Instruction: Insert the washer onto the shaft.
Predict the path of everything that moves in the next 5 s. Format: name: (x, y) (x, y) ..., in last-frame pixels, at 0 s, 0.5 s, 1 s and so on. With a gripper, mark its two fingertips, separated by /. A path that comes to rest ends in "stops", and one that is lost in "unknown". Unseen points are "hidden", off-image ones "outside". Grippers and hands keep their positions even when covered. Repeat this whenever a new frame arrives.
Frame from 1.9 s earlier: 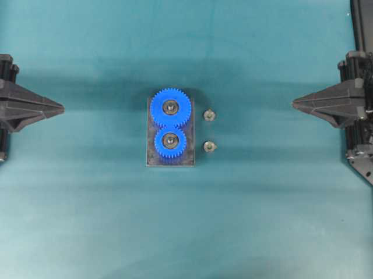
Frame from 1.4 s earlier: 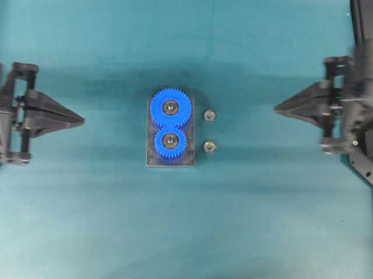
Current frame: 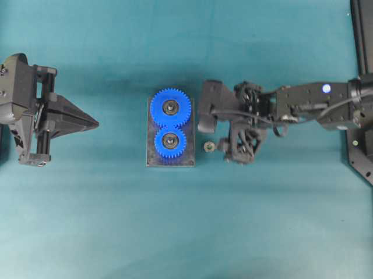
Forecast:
small metal washer: hidden (209, 115) (209, 115) (209, 115) (208, 114) (208, 113) (188, 109) (174, 108) (171, 108) stops
robot's right gripper: (216, 149)/(222, 119) (206, 133)/(214, 104) (205, 129)/(212, 102) (205, 130)/(211, 105) (207, 126)/(209, 114) (205, 118)/(207, 106) (182, 111)/(184, 98) (167, 111)/(169, 98) stops

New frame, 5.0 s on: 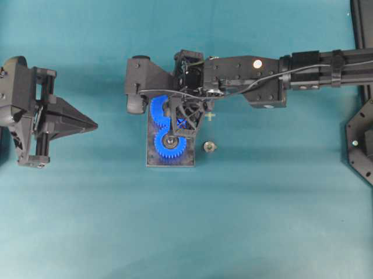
small metal washer: (210, 146) (210, 146) (210, 146) (210, 146) (210, 146) (210, 146) (210, 146) (213, 145) (204, 142) (185, 141) (170, 140)
robot's right gripper: (168, 111)/(170, 98) (167, 118)/(170, 92) (168, 117)/(172, 86) (203, 147)/(206, 115) (204, 166)/(208, 137) (207, 163)/(211, 136) (207, 161)/(209, 140) (213, 155)/(215, 143) (204, 144)/(206, 131) (178, 143)/(179, 129) (167, 144)/(168, 131)

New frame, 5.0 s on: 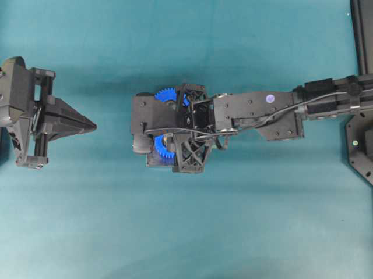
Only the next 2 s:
robot's right gripper: (167, 144)/(168, 131) (169, 146)/(170, 133) (170, 146)/(171, 132) (171, 150)/(174, 121) (171, 147)/(173, 121)

